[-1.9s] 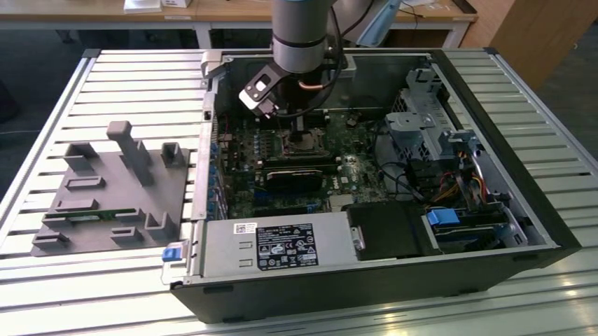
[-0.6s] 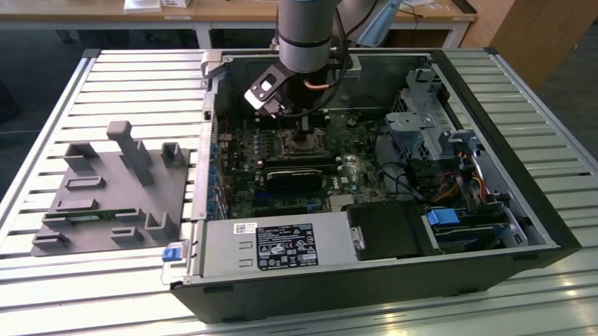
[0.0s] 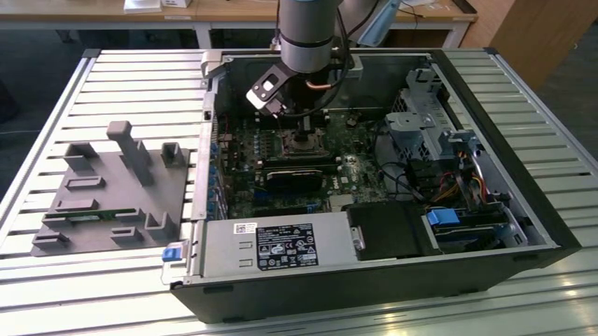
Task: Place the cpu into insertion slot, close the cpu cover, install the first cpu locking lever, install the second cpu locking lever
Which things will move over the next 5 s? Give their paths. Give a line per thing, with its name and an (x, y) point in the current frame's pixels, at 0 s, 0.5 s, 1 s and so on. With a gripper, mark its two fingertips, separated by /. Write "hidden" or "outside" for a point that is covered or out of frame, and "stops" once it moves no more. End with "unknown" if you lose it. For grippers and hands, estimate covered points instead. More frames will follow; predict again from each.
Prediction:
gripper: (301, 145)/(301, 145) (302, 145)/(302, 145) (303, 145)/(302, 145) (303, 145)/(303, 145) (303, 145)/(303, 144) (303, 143)/(303, 143) (303, 141)/(303, 140) (303, 137)/(303, 137) (304, 134)/(304, 133) (304, 128)/(304, 128) (305, 122)/(305, 122)

